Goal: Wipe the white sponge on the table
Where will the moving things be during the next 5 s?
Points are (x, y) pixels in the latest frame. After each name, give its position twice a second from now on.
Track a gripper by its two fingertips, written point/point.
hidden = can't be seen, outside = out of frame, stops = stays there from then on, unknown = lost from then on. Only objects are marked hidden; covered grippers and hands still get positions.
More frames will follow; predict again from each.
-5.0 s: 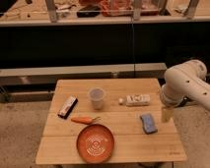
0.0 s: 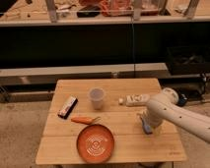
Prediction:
robot's right gripper: (153, 137)/(136, 118) (154, 136)/(136, 119) (155, 135)/(135, 121) (155, 134)/(134, 122) (155, 134)/(133, 123) (154, 134)/(132, 124) (154, 134)/(132, 124) (152, 134)/(130, 125) (152, 134)/(130, 126) (151, 134)/(129, 127) (151, 133)/(128, 127)

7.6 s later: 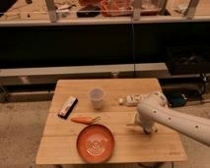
robot's right gripper: (149, 133)/(127, 128) (149, 133)/(127, 128) (149, 133)/(127, 128) (149, 133)/(127, 128) (149, 133)/(126, 128) (148, 133)/(125, 128) (146, 132)/(124, 127) (145, 131)/(123, 127) (148, 128)/(126, 125) (152, 124)/(130, 123) (152, 122)/(130, 123)

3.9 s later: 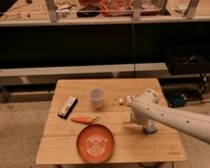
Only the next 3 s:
robot's right gripper: (146, 129)/(124, 126) (152, 125)/(130, 123) (152, 122)/(130, 123) (153, 121)/(132, 122) (153, 121)/(133, 122) (152, 123)/(135, 123) (152, 123)/(135, 124)

